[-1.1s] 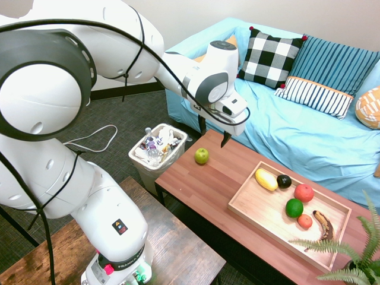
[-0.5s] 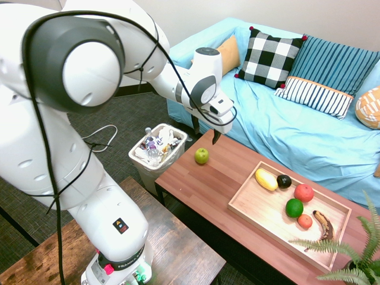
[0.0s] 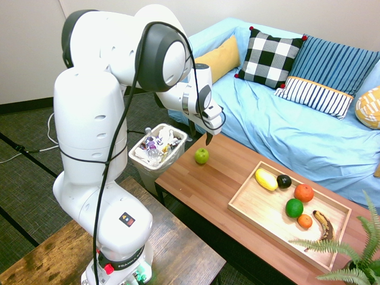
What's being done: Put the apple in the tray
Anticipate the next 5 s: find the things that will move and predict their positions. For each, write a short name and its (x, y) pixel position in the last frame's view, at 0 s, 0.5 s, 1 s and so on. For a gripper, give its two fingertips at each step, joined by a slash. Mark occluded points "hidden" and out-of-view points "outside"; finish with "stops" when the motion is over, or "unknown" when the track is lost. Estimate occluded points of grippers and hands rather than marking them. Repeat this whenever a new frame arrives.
green apple: (201, 156) (201, 156) (201, 156) (201, 156) (204, 153) (216, 145) (251, 161) (266, 181) (274, 198) (273, 204) (272, 204)
gripper: (208, 142)/(196, 133) (209, 149)/(197, 140) (208, 157)/(197, 148) (207, 161)/(197, 153) (207, 161)/(198, 154) (221, 149)/(213, 141) (257, 167)/(249, 157) (274, 191)/(266, 178) (277, 207)/(270, 193) (275, 212)/(267, 199) (275, 212)/(267, 198)

